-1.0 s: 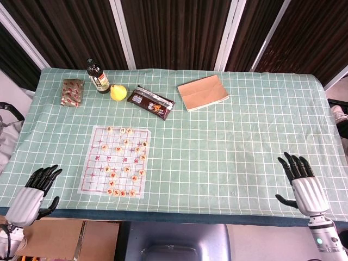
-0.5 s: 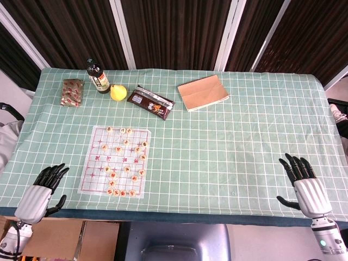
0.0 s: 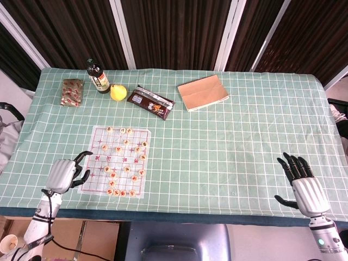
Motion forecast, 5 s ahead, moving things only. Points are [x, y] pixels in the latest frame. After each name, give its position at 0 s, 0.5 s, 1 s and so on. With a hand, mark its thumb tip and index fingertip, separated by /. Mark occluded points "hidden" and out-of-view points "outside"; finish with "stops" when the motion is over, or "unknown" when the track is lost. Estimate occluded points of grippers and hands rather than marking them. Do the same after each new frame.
round wooden Chinese chess piece: [104, 147] [104, 147] [104, 147] [104, 147] [105, 148] [107, 147] [112, 151] [112, 158] [109, 160] stops
left robot hand: [89, 171]/[92, 153] [96, 153]/[98, 140] [101, 151]/[102, 140] [104, 151]/[105, 143] [104, 152]/[105, 144] [105, 151]/[107, 144] [111, 154]/[112, 147] [111, 162]/[113, 154] [108, 164]/[109, 157] [109, 163]/[111, 156] [98, 176]/[101, 160]

